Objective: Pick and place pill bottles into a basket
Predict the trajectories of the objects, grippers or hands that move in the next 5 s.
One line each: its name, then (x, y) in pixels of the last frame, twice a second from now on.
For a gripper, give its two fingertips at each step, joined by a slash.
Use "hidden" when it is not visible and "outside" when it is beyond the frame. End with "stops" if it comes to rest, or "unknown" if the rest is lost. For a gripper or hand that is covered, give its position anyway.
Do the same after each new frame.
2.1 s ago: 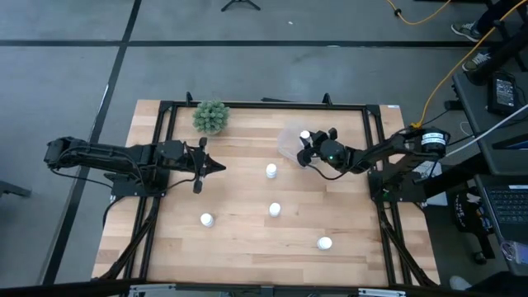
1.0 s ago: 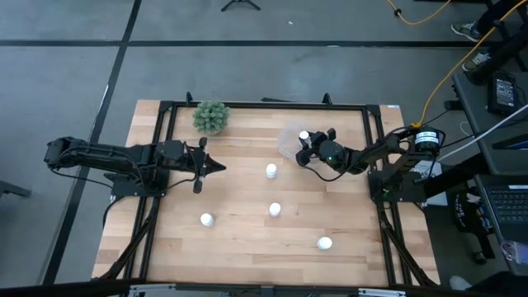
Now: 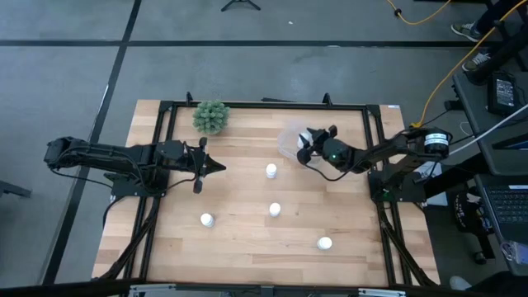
robot's left gripper: (226, 168)/(226, 168) (226, 168)/(226, 168) (226, 168)/(226, 168) (225, 172)/(225, 172) (224, 188)/(224, 188) (215, 208)/(215, 209) (212, 233)/(212, 233) (206, 256)/(206, 256) (209, 252)/(210, 253) (210, 242)/(212, 251) (204, 232)/(208, 246)
robot's right gripper: (299, 135)/(307, 129) (297, 136)/(302, 130) (300, 156)/(300, 156) (300, 178)/(300, 177) (302, 181)/(302, 180) stops

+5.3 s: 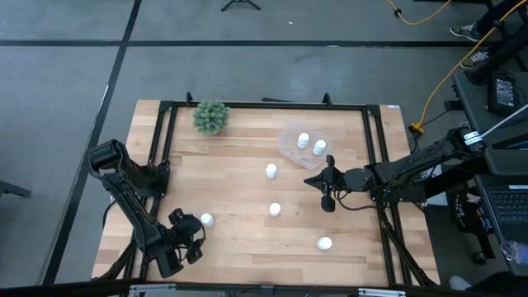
white pill bottle: (207, 220) (208, 220) (210, 219) (210, 219) (210, 220) (211, 219) (213, 217) (218, 206) (224, 194) (229, 180) (235, 170)
robot's left gripper: (199, 225)/(205, 237) (202, 220)/(209, 232) (207, 217)/(214, 228) (210, 213)/(218, 224) (210, 216)/(216, 224) (211, 216)/(216, 223) (213, 214)/(218, 223) (219, 200)/(223, 209) (226, 191)/(229, 201) (236, 183)/(237, 192) (237, 168)/(238, 177)
robot's right gripper: (304, 182)/(304, 182) (305, 183)/(305, 182) (305, 183)/(305, 182) (305, 183)/(305, 182) (305, 183)/(305, 182) (305, 183)/(305, 182) (305, 183)/(305, 182) (305, 183)/(305, 182) (303, 179)/(304, 179) (303, 172)/(303, 171) (299, 160)/(299, 160)

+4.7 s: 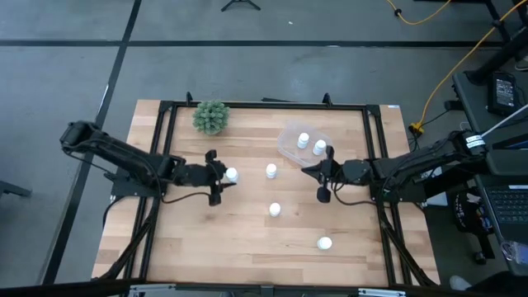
white pill bottle: (232, 175) (237, 168) (243, 161) (248, 159) (249, 156) (249, 155) (249, 155) (249, 155) (250, 155) (251, 156) (259, 152)
robot's left gripper: (235, 173)/(236, 183) (239, 164)/(239, 174) (244, 160)/(244, 169) (252, 155)/(251, 165) (252, 153)/(251, 163) (252, 153)/(251, 163) (252, 153)/(251, 163) (253, 153)/(252, 162) (253, 153)/(252, 162) (253, 152)/(252, 164) (242, 153)/(240, 165)
robot's right gripper: (302, 171)/(302, 170) (296, 159)/(296, 158) (281, 155)/(282, 147) (267, 158)/(269, 144) (259, 160)/(261, 145) (255, 161)/(256, 146) (251, 163)/(252, 148) (250, 162)/(250, 150) (249, 161)/(249, 151) (250, 161)/(250, 152) (255, 156)/(255, 147)

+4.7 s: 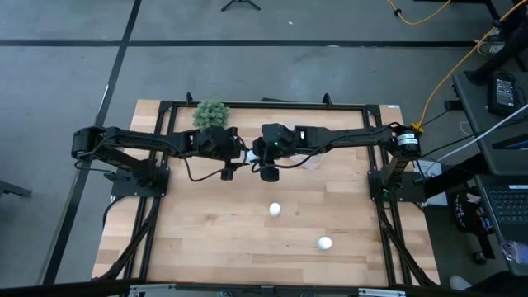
white pill bottle: (252, 156) (264, 149) (286, 143) (295, 126) (298, 115) (294, 122) (295, 127) (294, 130) stops
robot's left gripper: (250, 152)/(249, 164) (234, 154)/(233, 164) (221, 158)/(221, 160) (220, 157)/(220, 157) (220, 157)/(220, 157) (222, 158)/(222, 158) (224, 161)/(224, 161) stops
robot's right gripper: (251, 162)/(252, 153) (261, 154)/(262, 145) (283, 147)/(284, 138) (294, 121)/(297, 113) (294, 117)/(298, 110) (290, 126)/(293, 119) (291, 129)/(295, 123) (289, 133)/(293, 127) stops

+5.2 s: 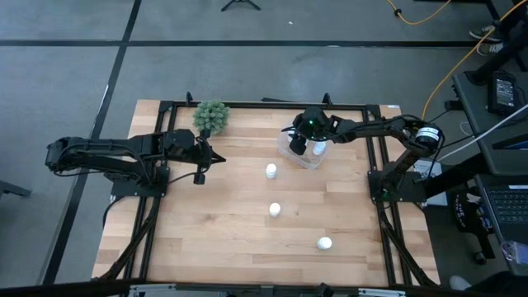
robot's left gripper: (225, 160)/(225, 161) (225, 160)/(225, 161) (225, 161)/(225, 161) (225, 160)/(225, 161) (228, 170)/(228, 170) (227, 174)/(227, 174) (226, 182)/(226, 182) stops
robot's right gripper: (289, 135)/(294, 127) (289, 132)/(294, 123) (293, 121)/(298, 112) (318, 131)/(318, 131) (326, 172)/(326, 172) (332, 199)/(332, 199) (337, 229)/(337, 229) (344, 250)/(344, 250) (340, 253)/(341, 250) (335, 255)/(340, 243) (330, 251)/(337, 237)

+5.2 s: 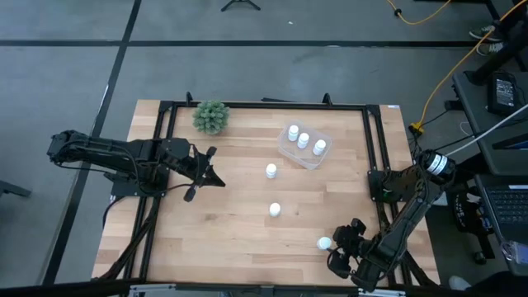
white pill bottle: (324, 243) (324, 243) (324, 243) (324, 243) (323, 236) (321, 219) (313, 193) (309, 169) (310, 157) (314, 152) (315, 151)
robot's right gripper: (328, 249)/(335, 236) (321, 248)/(328, 234) (322, 246)/(328, 234) (323, 244)/(327, 236) (322, 242)/(325, 234) (321, 223)/(324, 214) (312, 198)/(316, 190) (306, 174)/(309, 166) (309, 159)/(312, 151) (313, 153)/(315, 145) (313, 154)/(316, 147)

